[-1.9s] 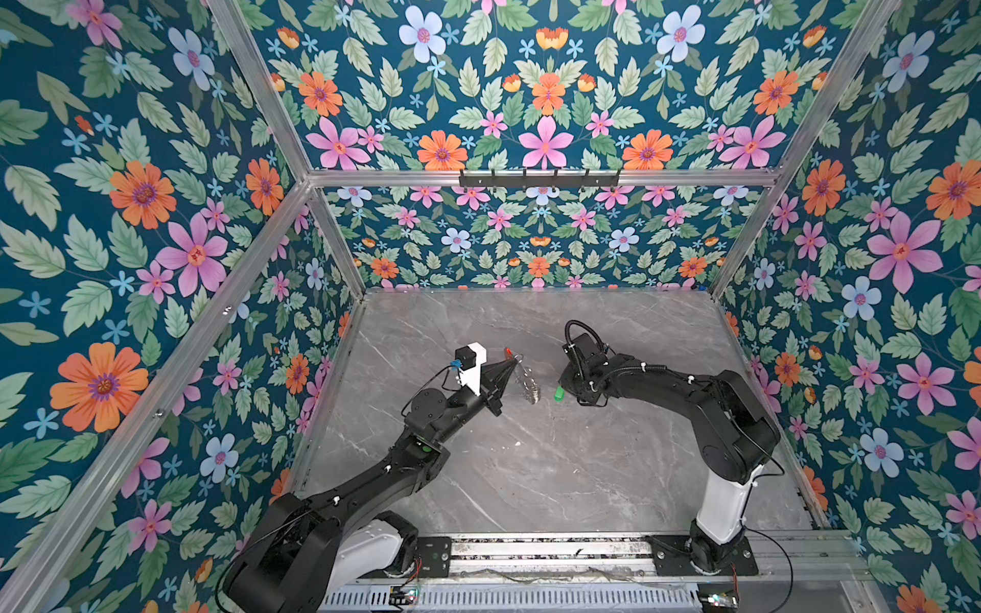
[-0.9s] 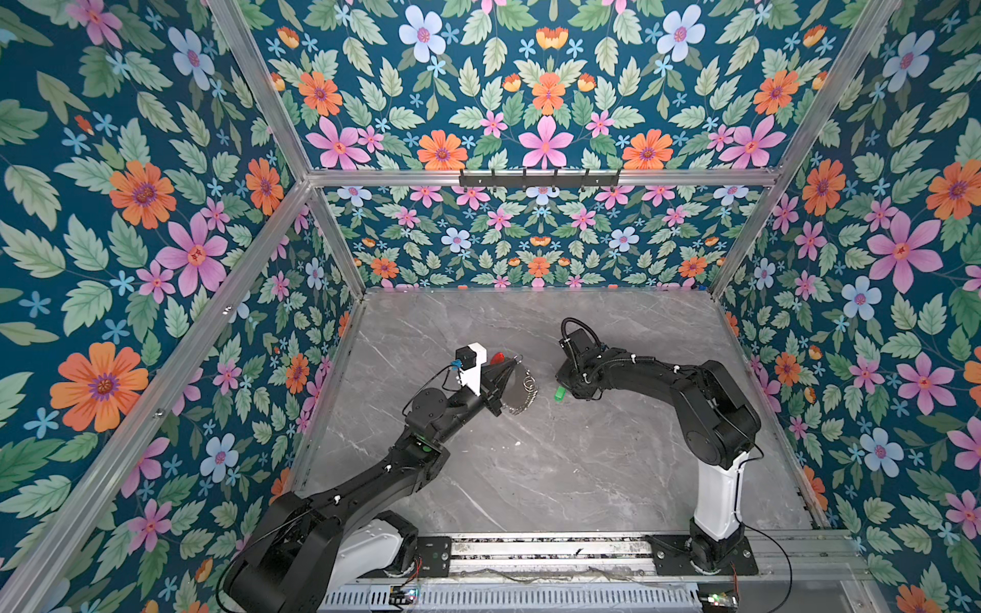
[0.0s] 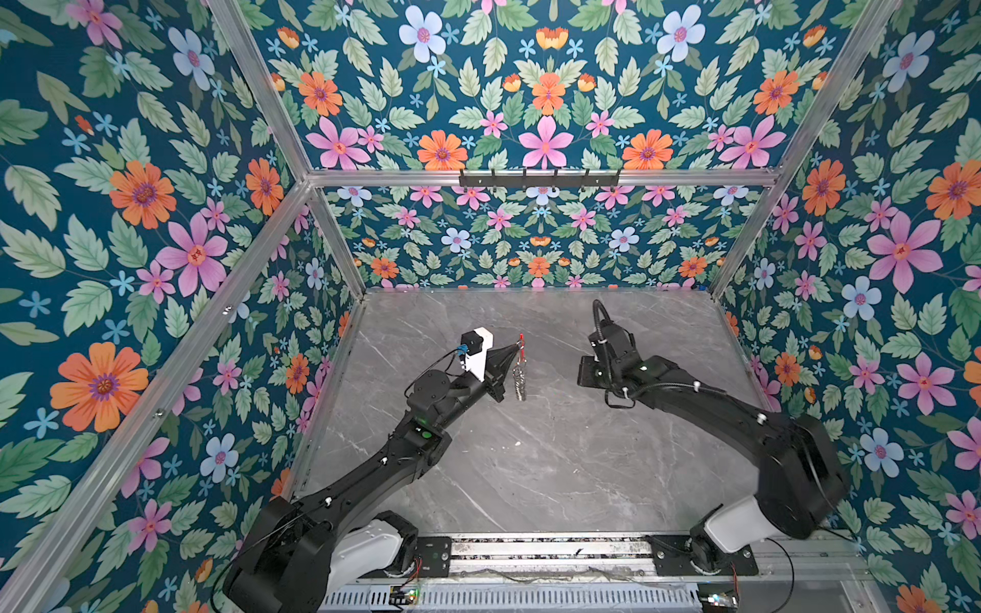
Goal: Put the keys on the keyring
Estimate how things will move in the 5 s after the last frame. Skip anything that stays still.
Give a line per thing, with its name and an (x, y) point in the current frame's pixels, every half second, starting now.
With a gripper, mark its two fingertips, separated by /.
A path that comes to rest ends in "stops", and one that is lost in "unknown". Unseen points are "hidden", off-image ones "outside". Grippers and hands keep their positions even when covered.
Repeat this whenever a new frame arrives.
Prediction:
metal keyring holder with red handle: (520, 368) (511, 382) (525, 384) (527, 391) (519, 397) (518, 407) (518, 404) (518, 402) (533, 371) stops
key with green tag: hidden (571, 382) (553, 397) (541, 394) (530, 391) (531, 396) (534, 396) (536, 397) (544, 372) (544, 365) (543, 354)
robot's left gripper: (518, 348)/(518, 348) (506, 365)/(506, 365) (514, 378)/(514, 378) (517, 385)/(517, 385) (518, 387)/(518, 387) (516, 386)/(516, 386) (516, 386)/(516, 386) (518, 388)/(518, 388) (531, 350)/(531, 350) stops
robot's right gripper: (586, 370)/(586, 370) (573, 371)/(573, 371) (556, 385)/(556, 385) (539, 375)/(540, 375) (526, 379)/(527, 379) (522, 386)/(522, 386) (521, 383)/(521, 383) (534, 386)/(535, 386) (545, 363)/(545, 363) (546, 355)/(546, 355) (541, 341)/(541, 341)

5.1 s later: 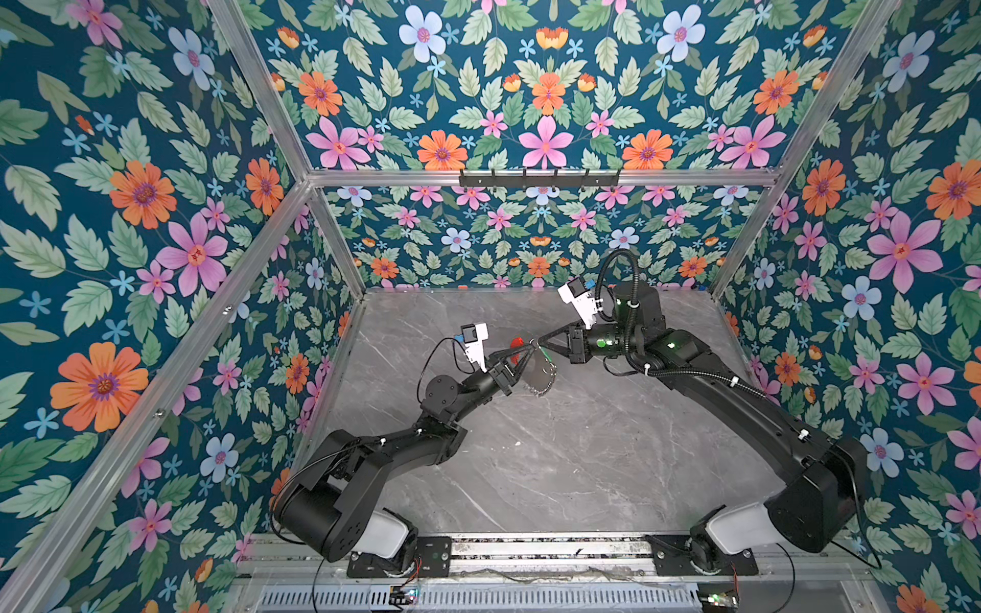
metal keyring holder with red handle: (533, 366) (531, 369) (532, 379) (527, 380) (530, 387) (523, 385) (524, 387) (527, 389) (545, 383) (541, 374) (533, 375)
key with green tag: (543, 352) (538, 350) (535, 357) (553, 364) (551, 378) (546, 384) (542, 385) (545, 380) (558, 383) (600, 417) (592, 407)
robot's left gripper: (532, 347)/(532, 347) (529, 352)/(529, 352) (526, 358)/(526, 358) (529, 365)/(529, 365) (534, 372)/(534, 372) (535, 374)/(535, 374) (534, 373)/(534, 373) (535, 374)/(535, 374) (538, 360)/(538, 360) stops
robot's right gripper: (540, 341)/(540, 341) (533, 339)/(534, 339) (534, 346)/(534, 346) (550, 350)/(550, 350) (553, 369)/(553, 369) (544, 370)/(545, 370) (541, 370)/(542, 370) (544, 365)/(544, 365) (562, 367)/(563, 367) (603, 411)/(603, 411) (592, 397)/(598, 398)

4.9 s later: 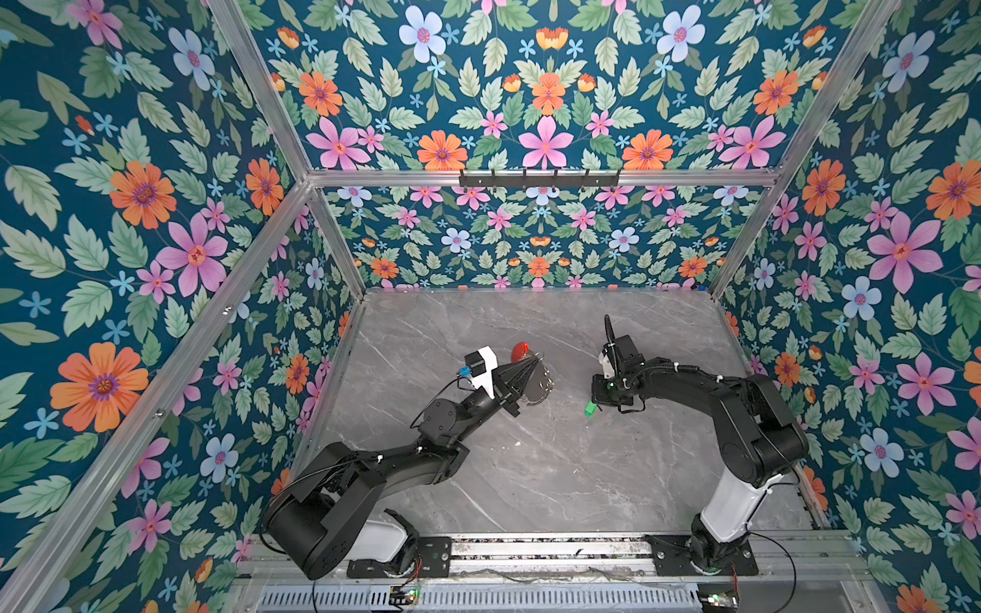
metal keyring holder with red handle: (532, 374) (538, 385) (547, 373) (552, 374) (554, 378) (560, 388) (568, 383) (559, 387) (556, 395) (565, 374) (556, 371)
robot's left gripper: (536, 359)/(536, 359) (539, 360)/(539, 360) (548, 354)/(548, 354) (552, 352)/(552, 352) (553, 352)/(553, 352) (540, 348)/(546, 355) (556, 353)/(560, 359) (560, 359)/(563, 366) (557, 358)/(561, 365) (557, 353)/(560, 358) (545, 345)/(547, 350)
robot's right gripper: (594, 398)/(596, 398) (587, 367)/(597, 368) (568, 349)/(570, 348) (560, 351)/(561, 349) (555, 347)/(556, 347) (566, 350)/(566, 350) (568, 366)/(568, 366) (567, 368)/(567, 368) (567, 369)/(567, 369) (567, 350)/(567, 350) (563, 348)/(563, 348)

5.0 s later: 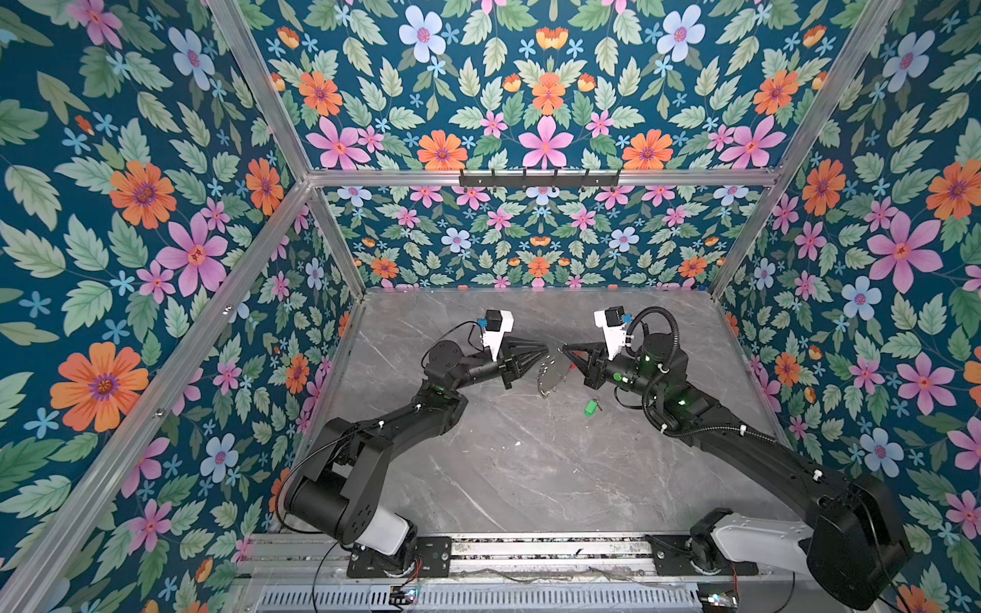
robot's left gripper: (546, 346)/(548, 350) (549, 347)/(550, 350) (550, 343)/(550, 343) (550, 342)/(550, 342) (555, 341)/(555, 341) (561, 351)/(561, 351) (563, 356)/(563, 356) (563, 357)/(563, 357) (560, 353)/(560, 353) (560, 347)/(560, 347) (558, 345)/(558, 345)

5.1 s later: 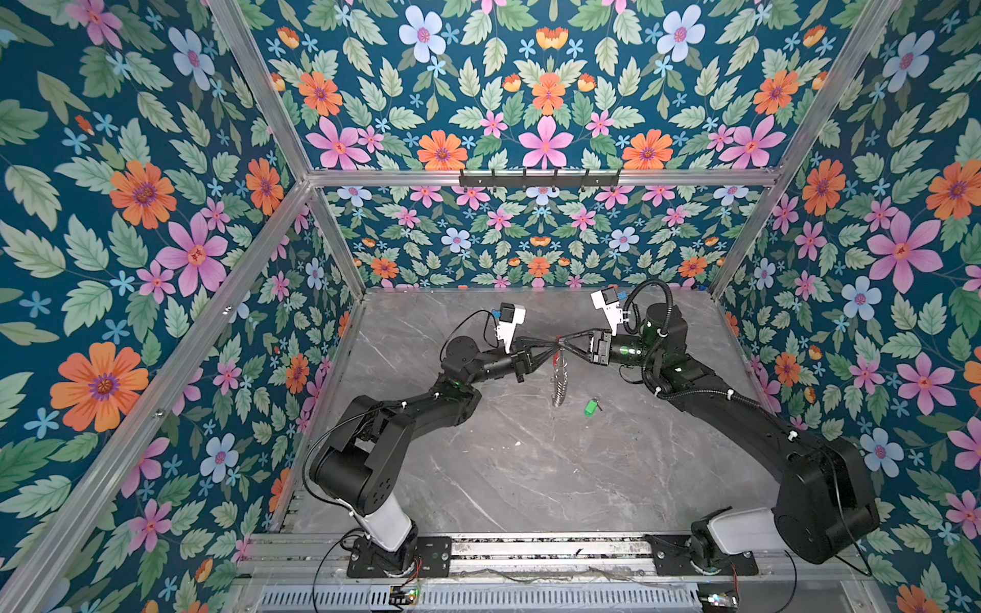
metal keyring holder with red handle: (559, 377) (556, 371) (554, 366) (553, 365) (552, 365) (554, 369) (555, 373) (552, 367) (550, 358) (555, 368) (553, 369)

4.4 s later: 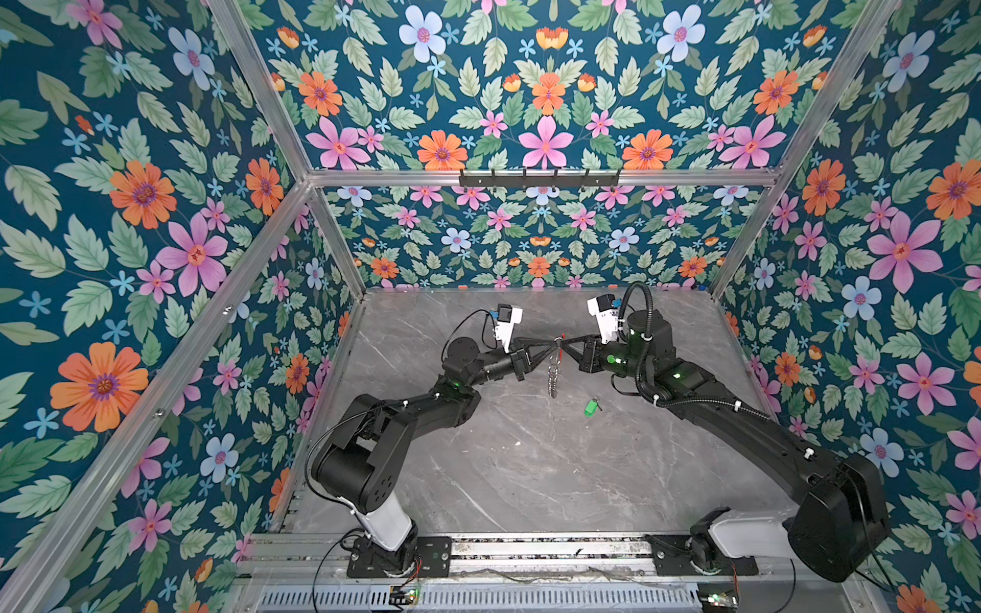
key with green tag: (592, 406) (592, 406) (592, 406) (592, 406) (591, 406) (590, 408) (590, 408) (592, 405) (587, 374) (572, 367) (566, 361)
robot's right gripper: (563, 343)/(564, 343) (569, 352)/(573, 351) (570, 353)/(577, 353) (597, 395)/(609, 397) (594, 397)/(603, 399) (595, 401)/(602, 403) (593, 398)/(597, 399) (597, 394)/(597, 394) (590, 361)/(590, 361) (572, 359)/(573, 358) (566, 354)/(567, 354)

